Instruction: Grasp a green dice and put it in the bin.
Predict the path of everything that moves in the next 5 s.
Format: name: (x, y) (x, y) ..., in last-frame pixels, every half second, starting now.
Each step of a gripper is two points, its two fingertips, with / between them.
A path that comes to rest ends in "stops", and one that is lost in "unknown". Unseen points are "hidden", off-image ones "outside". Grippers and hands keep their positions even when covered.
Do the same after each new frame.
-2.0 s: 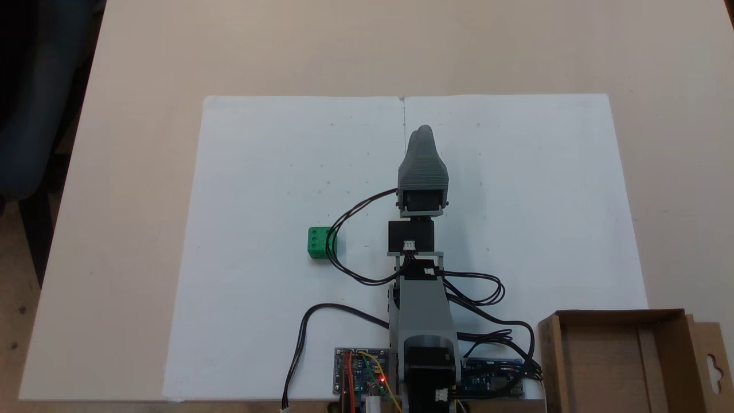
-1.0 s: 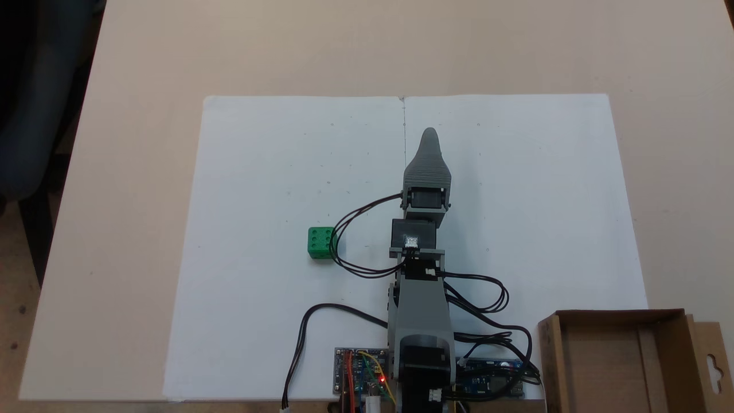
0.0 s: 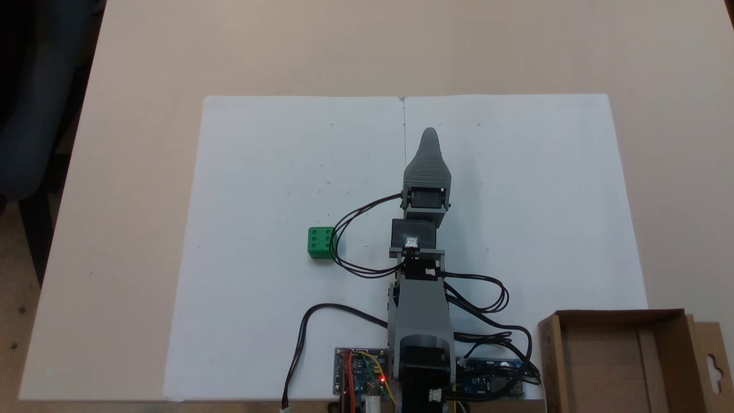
gray robot gripper: (430, 128)/(429, 134) (425, 124)/(424, 130) (418, 123)/(417, 133) (408, 125)/(408, 141) (380, 155)/(380, 176) (360, 176)/(360, 199) (345, 190)/(345, 216) (359, 212)/(359, 239) (353, 216)/(352, 240) (344, 218)/(343, 245) (339, 224)/(338, 250)

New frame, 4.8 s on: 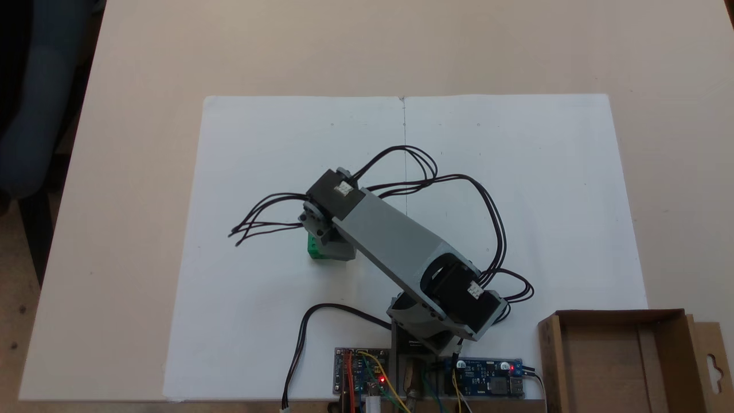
gray robot gripper: (339, 223)/(338, 249) (339, 226)/(338, 253) (335, 229)/(334, 256) (329, 230)/(329, 258) (326, 231)/(327, 260) (324, 234)/(326, 257) (328, 228)/(329, 249) (341, 211)/(339, 232) (517, 219)/(506, 232) (693, 227)/(672, 233) (681, 332)/(656, 328)

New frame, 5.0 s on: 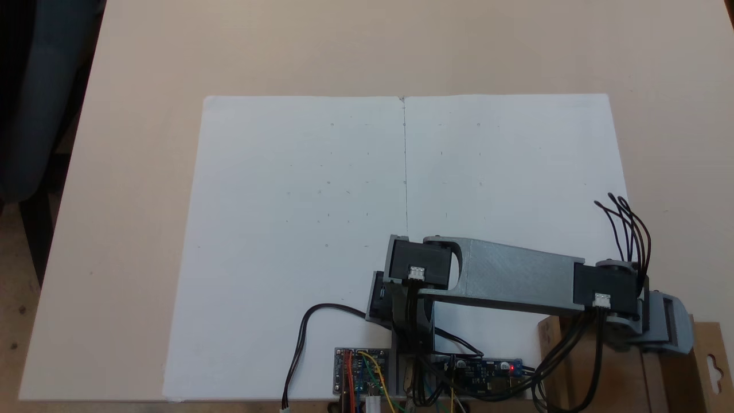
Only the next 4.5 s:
gray robot gripper: (681, 332)/(656, 328) (649, 350)/(623, 345) (666, 345)/(620, 341) (706, 193)/(676, 208) (522, 94)/(510, 119) (476, 106)/(470, 123) (430, 118)/(429, 127) (421, 122)/(420, 129) stops

